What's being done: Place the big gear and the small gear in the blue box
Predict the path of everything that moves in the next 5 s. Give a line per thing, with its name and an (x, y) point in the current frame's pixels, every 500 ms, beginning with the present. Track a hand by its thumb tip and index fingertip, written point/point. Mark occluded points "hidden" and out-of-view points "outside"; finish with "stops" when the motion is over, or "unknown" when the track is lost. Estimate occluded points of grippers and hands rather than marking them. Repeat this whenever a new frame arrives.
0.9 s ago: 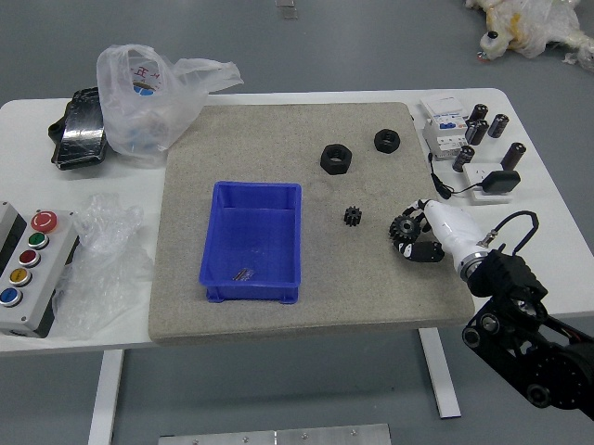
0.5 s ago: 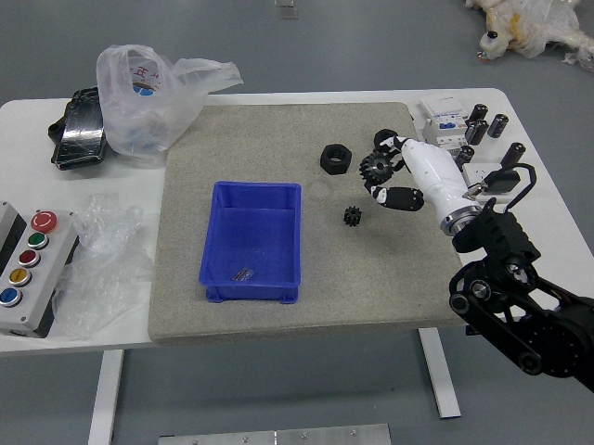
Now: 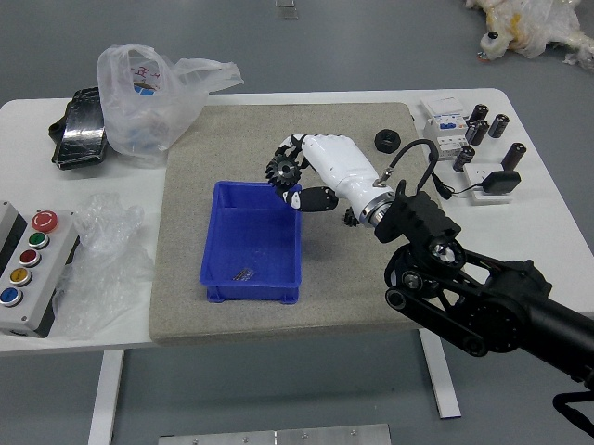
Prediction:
big black gear: (283, 172) (274, 202) (267, 209) (269, 214) (270, 217) (270, 212) (248, 226) (244, 233) stops
white five-fingered robot hand: (281, 195)/(277, 155) (275, 223)/(265, 186) (269, 229)/(261, 189) (271, 234)/(262, 195) (273, 237)/(263, 198) (274, 231)/(263, 191) (273, 225)/(264, 184) (266, 214)/(271, 141) (274, 182)/(291, 109) (315, 158)/(331, 97) (343, 164)/(355, 117)

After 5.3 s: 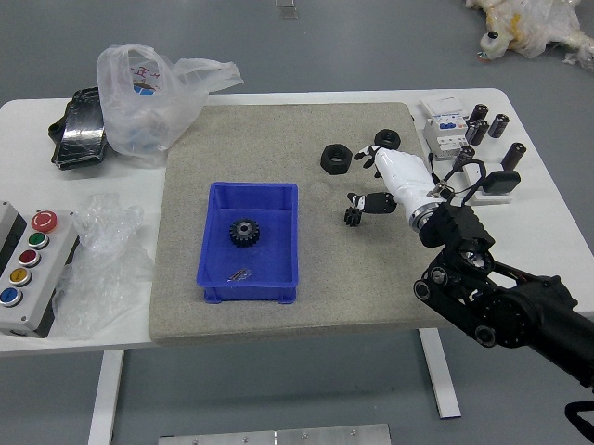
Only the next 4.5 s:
small black gear: (353, 216) (353, 216) (355, 219) (349, 203) (269, 179) (268, 222) (278, 222) stops
white five-fingered robot hand: (348, 196)/(355, 158) (346, 223)/(350, 186) (348, 231)/(353, 208) (344, 216)/(347, 190) (265, 193)/(265, 164) (261, 222)/(249, 157) (288, 186)/(306, 110) (393, 150)/(432, 93) (441, 166)/(483, 130) (432, 166)/(472, 129)

